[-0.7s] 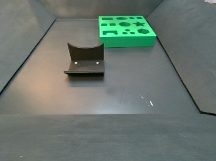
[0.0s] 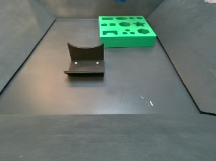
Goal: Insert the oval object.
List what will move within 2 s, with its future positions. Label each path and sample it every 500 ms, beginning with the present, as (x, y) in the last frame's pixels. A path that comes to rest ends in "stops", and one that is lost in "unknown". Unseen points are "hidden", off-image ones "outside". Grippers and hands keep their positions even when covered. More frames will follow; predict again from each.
blue oval peg: (120, 1) (121, 5) (122, 8) (123, 10) (124, 13)

